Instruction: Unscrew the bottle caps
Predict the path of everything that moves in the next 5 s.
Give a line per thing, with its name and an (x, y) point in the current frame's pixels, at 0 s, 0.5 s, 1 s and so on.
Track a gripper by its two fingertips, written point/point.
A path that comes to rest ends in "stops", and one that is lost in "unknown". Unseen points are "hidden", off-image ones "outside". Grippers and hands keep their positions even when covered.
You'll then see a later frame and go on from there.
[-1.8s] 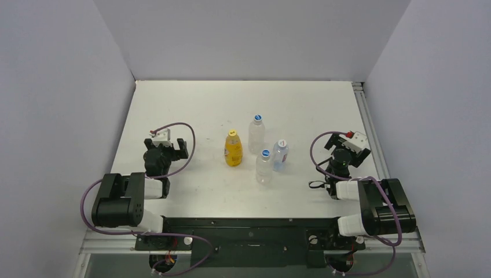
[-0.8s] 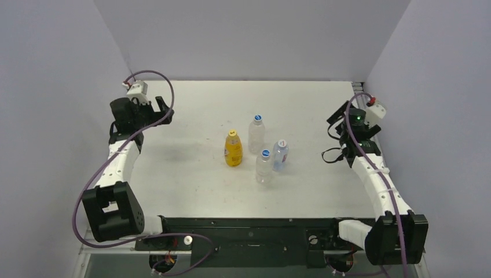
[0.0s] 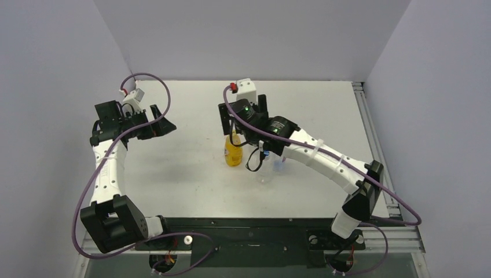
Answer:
orange juice bottle: (233, 149) (233, 149) (232, 148) (230, 147) (215, 140) (209, 147) (209, 152) (209, 155) (211, 151) stops
robot's left gripper: (160, 129)/(176, 126) (161, 133)/(177, 131) (163, 135)/(178, 133) (174, 137)/(186, 141) (195, 142)/(203, 167) (202, 134)/(212, 160) (212, 152)/(215, 163) (211, 148)/(216, 158) (213, 144)/(218, 152) stops
robot's right gripper: (228, 119)/(252, 114) (217, 126)/(236, 121) (224, 141)/(236, 137) (224, 139)/(233, 136) (217, 129)/(226, 126) (217, 141)/(226, 138) (212, 145)/(221, 142) (209, 127)/(229, 123) (206, 122)/(219, 120) (208, 122)/(218, 120) (211, 119)/(217, 118)

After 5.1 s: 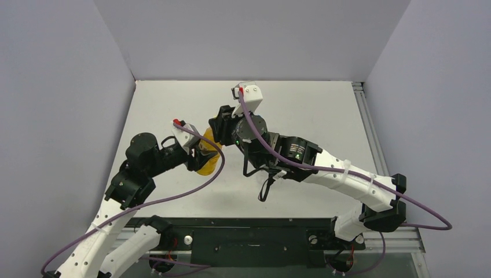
orange juice bottle: (210, 148) (214, 157) (220, 166) (211, 146) (204, 142) (205, 141) (206, 141) (206, 142) (217, 158) (219, 155) (211, 147)
yellow bottle cap: hidden (224, 125) (223, 134) (213, 116) hidden hidden hidden hidden (219, 126) (218, 123) hidden
robot's left gripper: (212, 143)/(217, 151) (219, 153)/(222, 162) (225, 164)/(224, 174) (213, 140)/(218, 149) (207, 135)/(213, 142) (206, 134)/(213, 142) (206, 134)/(213, 142) (207, 136)/(213, 143) (221, 154)/(223, 163) (225, 163)/(226, 172) (212, 138)/(217, 145)
robot's right gripper: (211, 120)/(217, 119) (217, 130)/(221, 126) (213, 140)/(218, 130) (206, 119)/(227, 110) (201, 116)/(216, 112) (203, 108)/(216, 105) (201, 111)/(212, 108) (205, 112)/(211, 111) (212, 129)/(215, 125) (211, 141)/(217, 129) (203, 117)/(220, 111)

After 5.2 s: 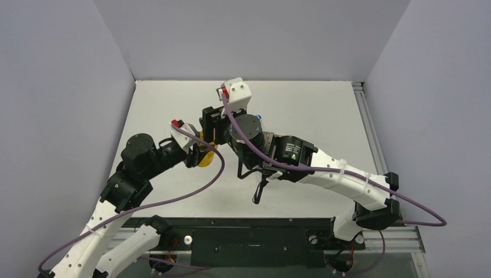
orange juice bottle: (206, 143) (212, 153) (218, 165) (219, 167) (214, 158) (209, 149) (209, 146) (215, 151) (222, 172) (217, 157) (211, 146)
yellow bottle cap: hidden hidden hidden (227, 138) hidden hidden hidden (221, 122) (227, 140) hidden hidden
robot's left gripper: (209, 137)/(214, 145) (207, 138)/(212, 146) (219, 154)/(222, 163) (227, 175)/(225, 184) (223, 153)/(225, 162) (211, 140)/(216, 148) (210, 140)/(216, 147) (218, 148)/(222, 156) (227, 170)/(226, 180) (226, 159)/(227, 169) (209, 138)/(215, 144)
robot's right gripper: (201, 118)/(217, 113) (204, 115)/(211, 113) (211, 128)/(216, 124) (219, 145)/(221, 139) (208, 131)/(227, 117) (203, 120)/(219, 114) (209, 115)/(216, 113) (212, 124)/(217, 120) (217, 144)/(219, 137) (219, 140)/(229, 127) (198, 113)/(219, 108)

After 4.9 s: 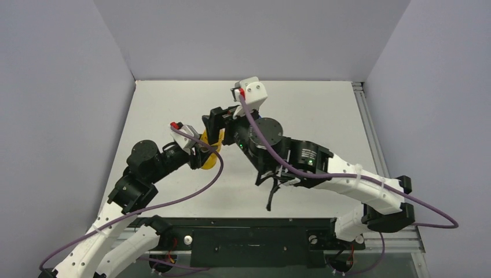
orange juice bottle: (212, 145) (208, 149) (214, 156) (215, 158) (216, 159) (217, 159) (217, 156) (220, 139) (218, 126) (209, 121) (209, 121)
robot's left gripper: (212, 139)/(217, 145) (209, 143)/(215, 150) (217, 150)/(221, 157) (218, 151)/(222, 158) (219, 152)/(223, 160) (219, 153)/(223, 160) (213, 142)/(227, 164) (173, 119)/(191, 124) (160, 118)/(178, 117) stops
robot's right gripper: (205, 116)/(225, 109) (206, 119)/(225, 113) (208, 130)/(221, 122) (208, 131)/(216, 125) (213, 128)/(225, 121) (213, 128)/(218, 125) (212, 128)/(217, 125) (210, 105)/(215, 103) (211, 95)/(216, 94) (208, 97)/(213, 96) (206, 98)/(212, 97)

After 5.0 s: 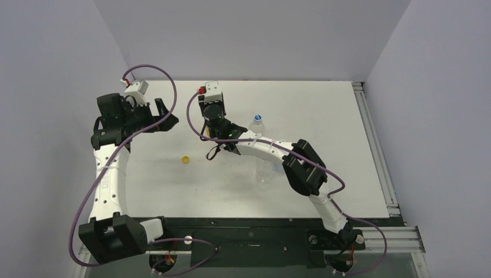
clear bottle with blue cap: (256, 134) (256, 134) (256, 134) (256, 134) (256, 134) (256, 134) (256, 134) (256, 134) (251, 134) (227, 140) (203, 146)
robot's left gripper: (160, 119)/(178, 119) (159, 118)/(178, 119) (159, 118)/(178, 119) (159, 118)/(178, 119) (159, 117)/(178, 119) (163, 117)/(180, 120) (164, 116)/(181, 120) (168, 116)/(184, 121) (179, 119)/(192, 129) (189, 135)/(199, 156) (197, 137)/(205, 165)
robot's right gripper: (206, 98)/(212, 97) (202, 101)/(213, 98) (200, 103)/(217, 98) (198, 99)/(216, 94) (203, 95)/(223, 88) (255, 99)/(277, 95) (245, 120)/(265, 114) (248, 123)/(257, 121) (247, 122)/(251, 121) (223, 134)/(228, 130) (210, 144)/(215, 141)

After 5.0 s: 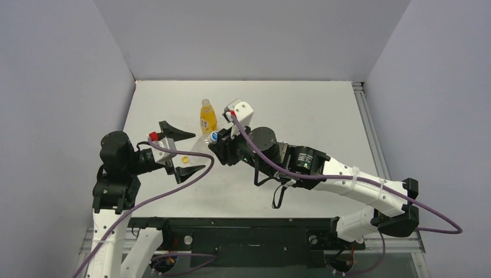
clear bottle with blue cap: (201, 147) (197, 149) (196, 152) (195, 150) (194, 149) (194, 149) (201, 151) (205, 164) (198, 143) (191, 139) (189, 138)
robot's left gripper: (197, 137)/(205, 165) (200, 143)/(206, 162) (201, 149)/(205, 158) (197, 144)/(202, 153) (197, 143)/(202, 152) (197, 143)/(202, 152) (202, 146)/(206, 154) (209, 159)/(208, 168) (200, 139)/(204, 147) (191, 133)/(198, 141) (191, 133)/(198, 141)
robot's right gripper: (210, 145)/(215, 141) (205, 145)/(210, 142) (197, 141)/(215, 130) (191, 134)/(208, 126) (192, 127)/(204, 122) (193, 123)/(199, 121) (197, 122)/(202, 118) (204, 137)/(206, 131) (194, 134)/(207, 123) (184, 113)/(202, 106) (185, 111)/(200, 106)

